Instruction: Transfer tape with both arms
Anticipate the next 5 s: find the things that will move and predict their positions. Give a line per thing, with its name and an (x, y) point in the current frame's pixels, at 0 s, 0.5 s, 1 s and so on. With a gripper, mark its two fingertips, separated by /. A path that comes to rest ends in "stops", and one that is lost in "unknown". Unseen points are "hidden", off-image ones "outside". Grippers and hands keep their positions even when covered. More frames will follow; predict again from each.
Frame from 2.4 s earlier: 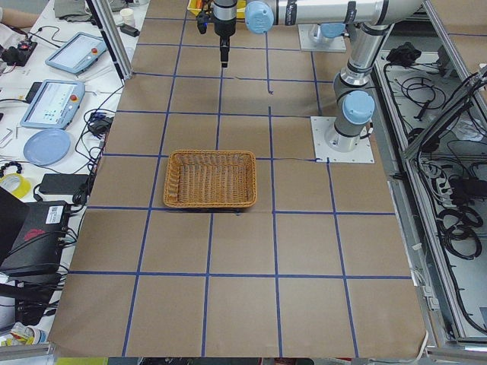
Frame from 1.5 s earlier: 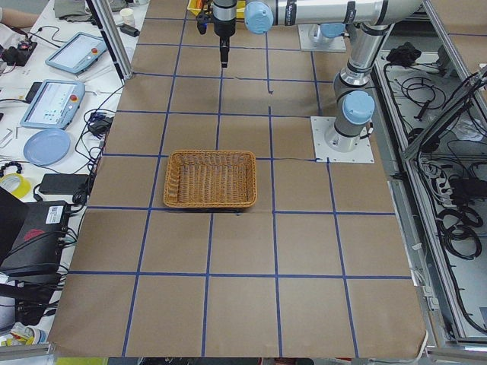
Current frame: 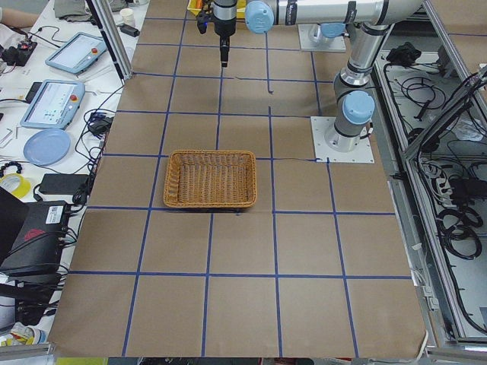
yellow tape roll: hidden hidden hidden hidden hidden hidden hidden hidden hidden (208, 3) (201, 23)
robot's left gripper: (224, 68)/(225, 53) (224, 68)/(225, 53) (224, 68)/(225, 53) (224, 67)/(224, 52) (225, 64)/(226, 49) (225, 66)/(225, 50) (225, 66)/(226, 51) (226, 64)/(227, 48) (234, 69)/(235, 54) (223, 74)/(223, 59) (216, 73)/(217, 58)
robot's right gripper: outside outside outside outside outside outside outside outside outside outside (202, 20)/(202, 18)

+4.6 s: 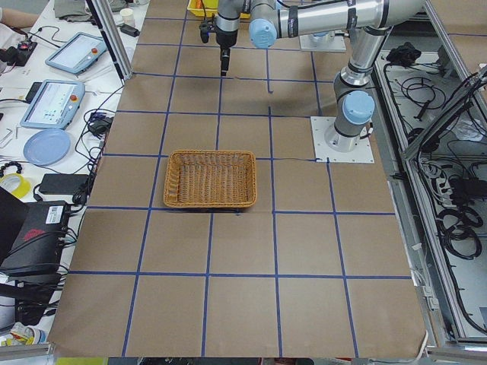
yellow tape roll: (208, 3) (199, 28) (187, 54) (186, 68) (187, 72) stops
robot's left gripper: (223, 77)/(223, 62) (215, 70)/(216, 55) (217, 62)/(218, 47) (216, 65)/(217, 50) (216, 68)/(217, 53) (213, 71)/(213, 56) (201, 74)/(202, 59) (182, 79)/(185, 65) (171, 81)/(173, 68) (178, 81)/(179, 69) (187, 85)/(188, 76)
robot's right gripper: outside (199, 28)/(200, 26) (188, 57)/(189, 55) (186, 63)/(187, 61) (184, 59)/(188, 52) (194, 27)/(198, 19) (222, 0)/outside outside outside stops

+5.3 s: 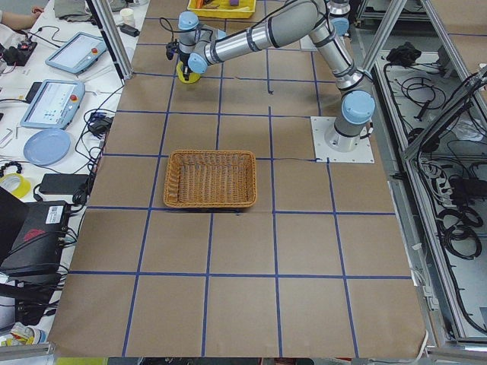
yellow tape roll: (188, 72) (189, 102) (189, 131) (190, 161) (192, 169) (193, 173) stops
robot's left gripper: (187, 81)/(187, 78) (173, 87)/(174, 83) (168, 127)/(169, 124) (186, 175)/(187, 170) (189, 185)/(191, 180) (180, 170)/(186, 155) (186, 104)/(190, 87) (204, 69)/(208, 52) (210, 66)/(214, 49) stops

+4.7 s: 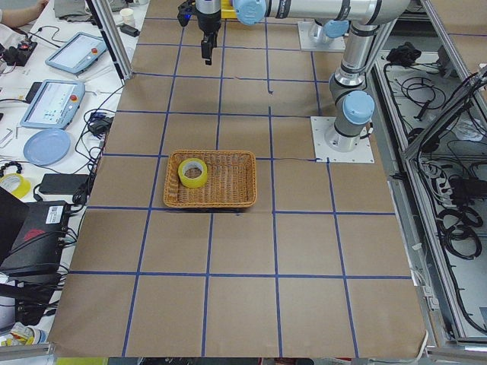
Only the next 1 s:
robot's left gripper: (209, 66)/(214, 49) (213, 57)/(217, 43) (216, 57)/(219, 43)

